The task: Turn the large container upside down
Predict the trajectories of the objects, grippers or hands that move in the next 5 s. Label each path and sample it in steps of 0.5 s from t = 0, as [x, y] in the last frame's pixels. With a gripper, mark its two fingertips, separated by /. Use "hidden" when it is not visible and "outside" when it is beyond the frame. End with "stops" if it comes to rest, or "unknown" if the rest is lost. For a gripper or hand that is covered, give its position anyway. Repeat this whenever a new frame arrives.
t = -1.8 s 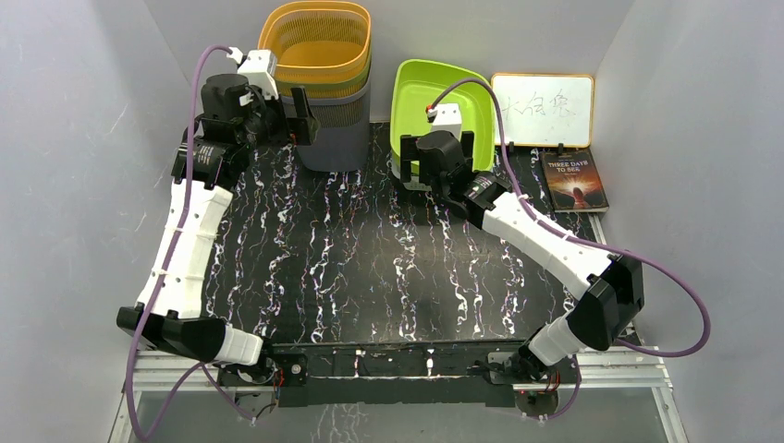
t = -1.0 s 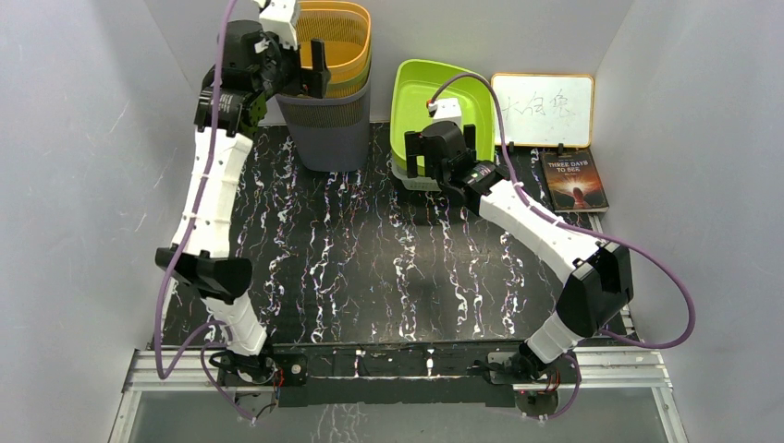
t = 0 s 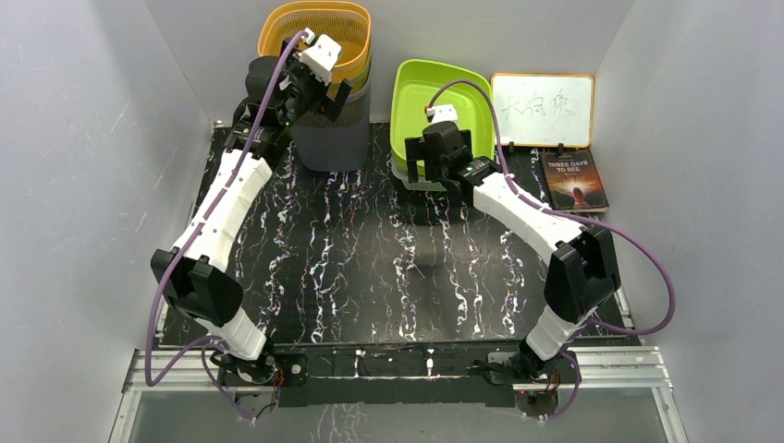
orange slatted basket: [321, 78] [321, 78] [314, 79] [292, 88] [279, 109] [272, 127] [265, 135] [259, 136] [259, 135] [260, 135] [250, 141]
olive green slatted basket: [323, 95] [323, 95] [318, 97] [299, 107] [286, 129] [281, 147] [275, 155] [269, 157] [268, 155] [268, 154] [259, 161]
grey slatted basket: [326, 111] [326, 111] [322, 113] [304, 124] [292, 147] [288, 164] [282, 172] [277, 174] [276, 172] [276, 171] [267, 176]
robot's left gripper: [311, 65]/[346, 91] [331, 48]/[361, 75] [341, 58]/[356, 72] [342, 79]/[343, 81] [329, 88]/[331, 90] [298, 108]/[327, 128] [302, 128]/[313, 136] [295, 122]/[306, 129] [283, 96]/[286, 97] [302, 119]/[315, 127] [302, 115]/[303, 116]
robot's right gripper: [415, 168]/[453, 163] [426, 166]/[463, 162] [444, 166]/[481, 165] [444, 167]/[481, 166] [445, 166]/[482, 167] [443, 165]/[480, 166] [446, 169]/[483, 170] [447, 173]/[485, 174] stops

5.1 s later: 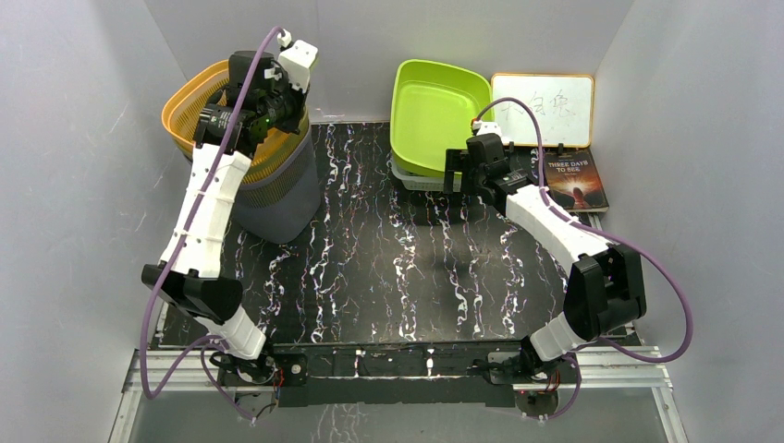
orange slatted basket: [246, 143] [246, 143] [242, 145] [219, 143] [180, 125] [159, 67] [232, 67] [320, 146] [327, 188] [343, 203] [340, 204]
olive green slatted basket: [256, 163] [256, 163] [254, 165] [241, 165] [228, 155] [238, 127] [234, 124] [231, 121] [230, 117] stops
grey slatted basket: [265, 177] [265, 178] [263, 180] [255, 177] [244, 166] [247, 148] [246, 147] [244, 143] [240, 137] stops
robot's left gripper: [301, 115]/[302, 115] [297, 114]/[300, 115] [298, 121]/[299, 121] [278, 109]/[280, 109] [220, 96]/[222, 96] [200, 31]/[202, 31] [210, 34]/[212, 35] [306, 118]/[307, 119] [330, 164]/[331, 164] [369, 185]/[371, 186] [358, 182]/[390, 200]
robot's right gripper: [449, 182]/[486, 183] [450, 186]/[487, 187] [450, 186]/[487, 187] [450, 188]/[487, 188] [449, 187]/[486, 189] [448, 187]/[484, 189] [450, 185]/[487, 188] [476, 135]/[515, 146] [476, 126]/[516, 137] [472, 137]/[512, 147] [471, 143]/[512, 151]

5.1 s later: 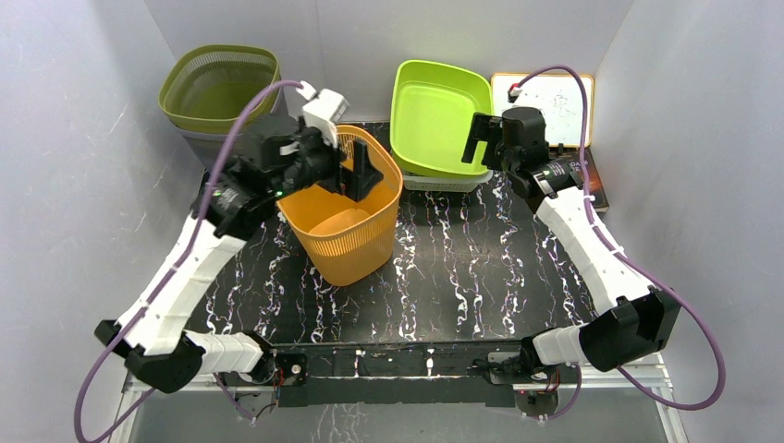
orange slatted basket: [339, 204] [338, 204] [338, 204] [338, 203] [329, 211] [290, 247] [304, 247] [287, 243] [289, 229] [317, 209] [331, 214]
robot's left gripper: [346, 157]/[381, 175] [236, 116]/[286, 121] [245, 127]/[295, 130] [203, 134]/[254, 133] [193, 134]/[245, 132] [170, 128]/[221, 125] [190, 123]/[242, 123] [202, 116]/[254, 118] [210, 114]/[263, 117] [208, 116]/[262, 118] [220, 121]/[273, 124]
robot's right gripper: [467, 146]/[507, 152] [371, 158]/[408, 143] [299, 240]/[326, 213] [292, 240]/[311, 221] [293, 227]/[296, 224] [315, 225]/[317, 224] [342, 225]/[344, 225] [317, 225]/[319, 226] [344, 206]/[344, 208] [397, 202]/[396, 204] [406, 227]/[405, 231]

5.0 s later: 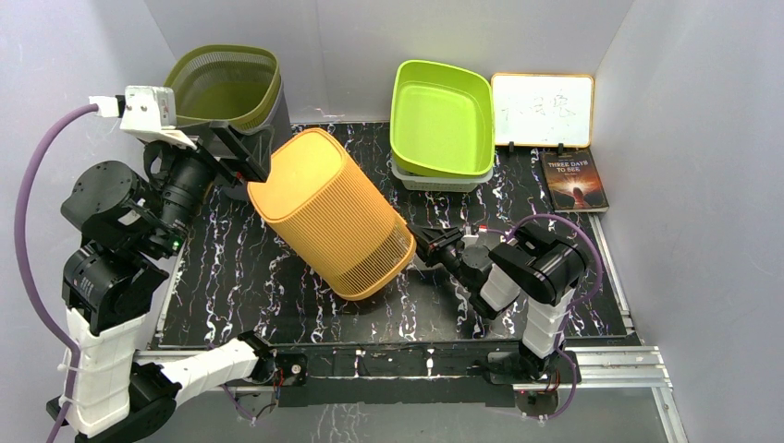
orange slatted basket: [331, 214] [340, 231] [347, 228] [340, 230] [334, 232] [332, 231] [333, 219] [338, 172] [335, 146] [333, 114] [327, 102]
robot's left gripper: [220, 121]/[273, 124] [235, 132]/[286, 135] [251, 143]/[299, 147] [257, 154]/[304, 157] [254, 142]/[303, 145] [249, 151]/[298, 153] [244, 156]/[293, 159] [240, 161]/[289, 164] [243, 163]/[291, 166] [254, 165]/[301, 169] [261, 164]/[308, 169]
robot's right gripper: [406, 227]/[405, 231] [413, 235]/[416, 243] [420, 206]/[439, 219] [400, 242]/[428, 246] [370, 297]/[403, 297] [325, 305]/[360, 309] [323, 267]/[357, 279] [320, 211]/[354, 222] [311, 163]/[346, 172] [324, 137]/[356, 141] [331, 128]/[362, 129]

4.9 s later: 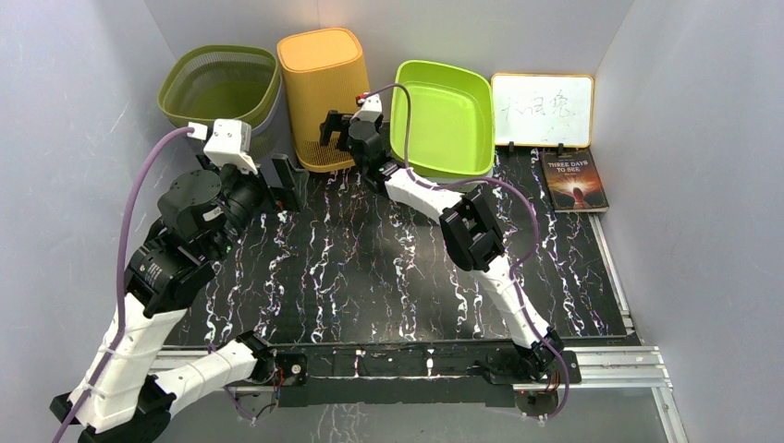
orange slatted basket: [326, 99] [329, 107] [332, 114] stops
olive green slatted basket: [227, 115] [227, 115] [227, 115] [227, 115] [227, 115] [218, 121] [216, 127] [216, 142] [208, 144] [199, 126] [135, 64]
grey slatted basket: [236, 135] [236, 135] [236, 135] [236, 135] [236, 135] [230, 140] [231, 144] [236, 155] [235, 158] [240, 151] [249, 141]
robot's left gripper: [259, 165]/[306, 170] [266, 163]/[312, 168] [271, 132]/[317, 139] [247, 89]/[277, 90] [261, 104]/[283, 105] [258, 110]/[263, 111] [255, 110]/[257, 111] [240, 104]/[243, 104] [229, 100]/[232, 100] [232, 97]/[235, 97] [162, 47]/[166, 47]
robot's right gripper: [324, 124]/[356, 126] [345, 151]/[377, 149] [352, 148]/[387, 143] [393, 172]/[431, 168] [412, 182]/[451, 180] [411, 188]/[450, 186] [411, 190]/[450, 188] [413, 195]/[451, 193] [413, 199]/[451, 197] stops

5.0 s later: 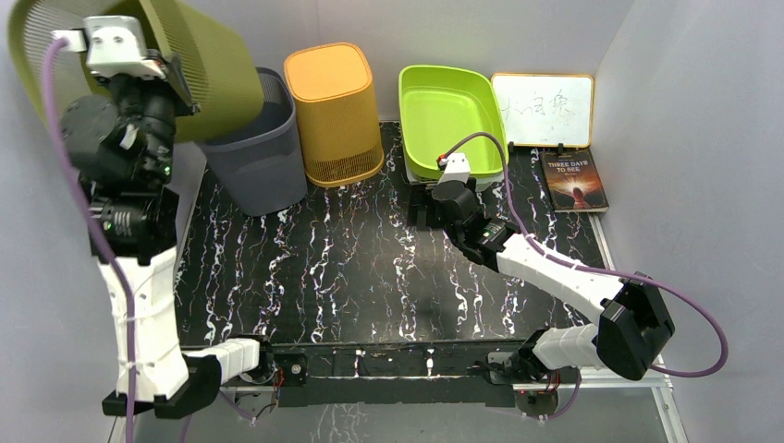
olive green slatted basket: [135, 64] [204, 92] [312, 183] [288, 221] [280, 225] [282, 224] [276, 224] [276, 224] [298, 218] [307, 220] [327, 237]
robot's left gripper: [169, 52]/[174, 52] [178, 58]/[182, 59] [289, 176]/[291, 177] [287, 210]/[289, 211] [285, 215]/[303, 222] [260, 166]/[295, 177] [187, 112]/[236, 106] [147, 121]/[203, 114] [143, 135]/[200, 128] [138, 139]/[196, 132] [122, 138]/[182, 132]
robot's right gripper: [409, 204]/[447, 201] [419, 196]/[458, 195] [432, 182]/[474, 184] [438, 176]/[481, 179] [438, 178]/[481, 179] [408, 182]/[451, 174] [300, 249]/[333, 213] [247, 287]/[270, 241] [248, 260]/[250, 256] [263, 251]/[266, 248] [335, 214]/[337, 212]

